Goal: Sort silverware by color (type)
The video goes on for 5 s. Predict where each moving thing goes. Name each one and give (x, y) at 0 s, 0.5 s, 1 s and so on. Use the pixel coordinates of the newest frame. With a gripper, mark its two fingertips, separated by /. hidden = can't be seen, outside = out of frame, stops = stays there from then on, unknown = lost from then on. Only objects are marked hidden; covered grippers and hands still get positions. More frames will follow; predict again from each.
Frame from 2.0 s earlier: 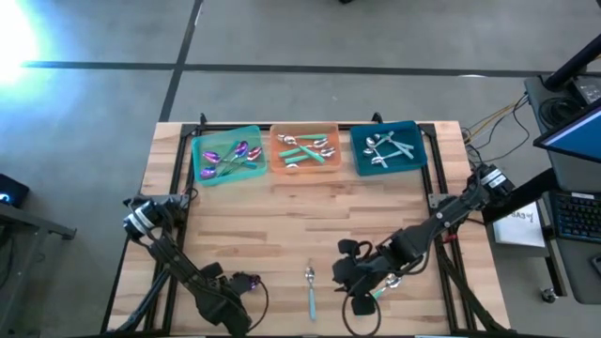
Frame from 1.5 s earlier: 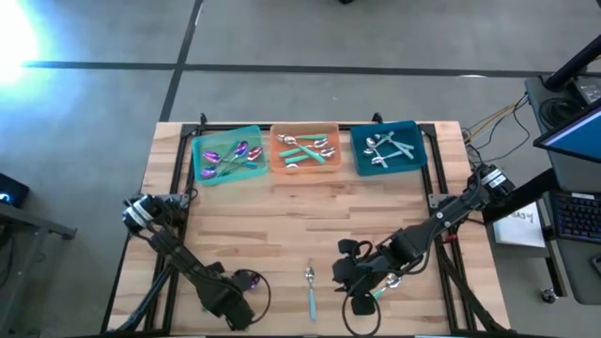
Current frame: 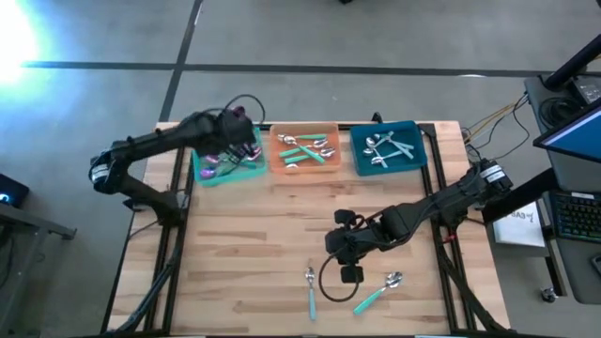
spoon with light blue handle: (311, 293) (311, 293) (311, 293) (311, 293) (311, 293) (311, 293) (311, 293) (310, 293) (313, 287) (315, 283) (317, 282)
robot's left gripper: (219, 137)/(219, 137) (218, 149)/(220, 150) (229, 158)/(234, 163) (265, 186)/(269, 192) (280, 231)/(284, 238) (281, 267)/(284, 274) (252, 262)/(257, 270) (234, 279)/(239, 287) (228, 275)/(233, 283) stops
robot's right gripper: (331, 256)/(330, 247) (333, 255)/(332, 247) (345, 255)/(345, 247) (369, 282)/(369, 274) (359, 281)/(360, 273) (341, 293)/(339, 285) (317, 293)/(321, 287) (304, 301)/(308, 297) (308, 295)/(311, 291) (327, 285)/(330, 281) (329, 283)/(333, 275)

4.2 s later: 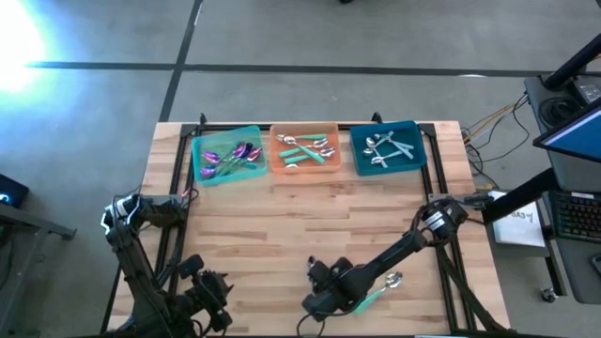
spoon with light blue handle: (315, 284) (316, 283) (317, 282) (318, 284) (337, 239) (369, 176) (393, 153) (396, 156) stops
robot's left gripper: (227, 275)/(232, 284) (228, 275)/(233, 283) (228, 275)/(233, 283) (228, 275)/(233, 283) (231, 276)/(236, 284) (240, 269)/(246, 277) (249, 256)/(255, 263) (257, 255)/(263, 262) (260, 257)/(266, 264) (259, 262)/(265, 269) (257, 280)/(262, 288)
robot's right gripper: (320, 288)/(323, 285) (324, 288)/(327, 283) (330, 282)/(335, 274) (334, 280)/(334, 279) (343, 246)/(344, 246) (376, 164)/(376, 163) (390, 144)/(391, 143) (390, 149)/(394, 145) (377, 203)/(379, 199) (389, 286)/(386, 281) (380, 312)/(376, 307)

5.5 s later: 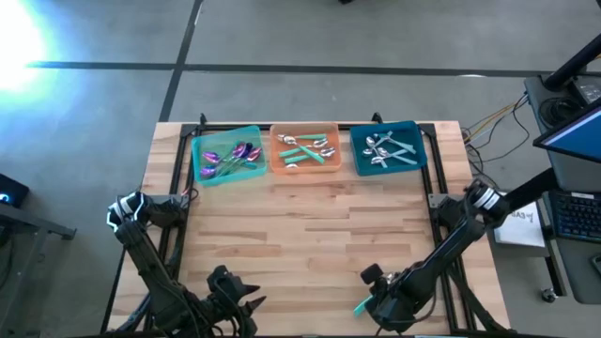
spoon with mint green handle: (377, 293) (374, 292) (373, 292) (373, 291) (367, 288) (339, 281) (309, 279) (303, 281) (302, 280) (301, 279) (300, 235)
robot's left gripper: (260, 288)/(265, 297) (261, 289)/(265, 298) (261, 289)/(265, 298) (261, 289)/(265, 298) (263, 286)/(268, 294) (283, 291)/(286, 301) (285, 284)/(289, 295) (289, 281)/(293, 292) (292, 280)/(294, 285) (292, 278)/(294, 283) (297, 233)/(300, 237)
robot's right gripper: (379, 307)/(376, 302) (375, 307)/(371, 302) (369, 300)/(366, 295) (371, 301)/(368, 296) (371, 299)/(371, 296) (334, 281)/(334, 279) (301, 281)/(301, 278) (299, 285)/(298, 283) (298, 284)/(298, 281) (302, 287)/(302, 271) (328, 269)/(328, 254)

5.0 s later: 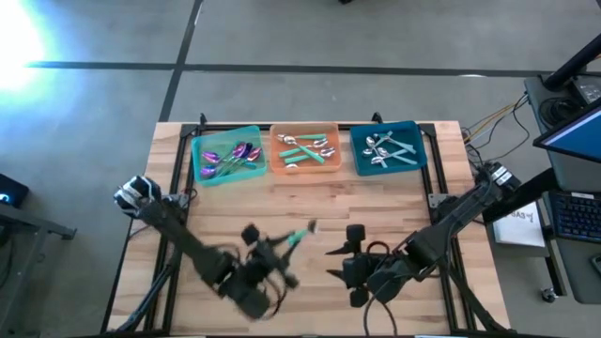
spoon with mint green handle: (300, 235) (303, 187) (304, 149) stops
robot's left gripper: (297, 233)/(300, 237) (299, 163)/(302, 166) (312, 132)/(315, 134) (313, 129)/(321, 134) (321, 150)/(328, 157) (301, 164)/(308, 171) (287, 174)/(295, 181) (287, 174)/(295, 182) (288, 179)/(295, 187) stops
robot's right gripper: (328, 269)/(328, 254) (343, 230)/(344, 217) (355, 207)/(358, 196) (358, 207)/(361, 196) (357, 202)/(361, 192) (361, 201)/(365, 192) (366, 200)/(371, 191) (366, 200)/(370, 191) (369, 190)/(373, 182) (388, 163)/(393, 157) (403, 148)/(408, 143)

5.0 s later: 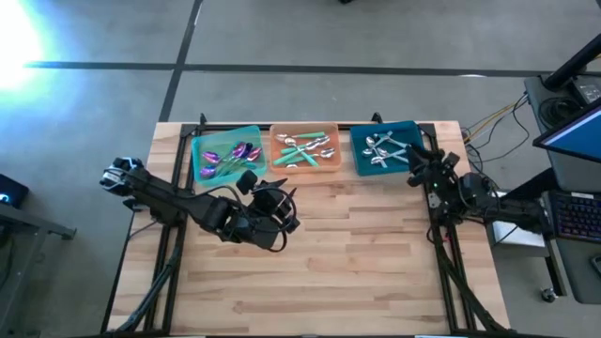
robot's left gripper: (287, 179)/(295, 187) (288, 179)/(295, 187) (317, 195)/(323, 203) (330, 184)/(334, 192) (301, 157)/(305, 165) (253, 162)/(258, 168) (238, 166)/(242, 172) (226, 158)/(230, 163) stops
robot's right gripper: (403, 148)/(408, 143) (416, 133)/(422, 131) stops

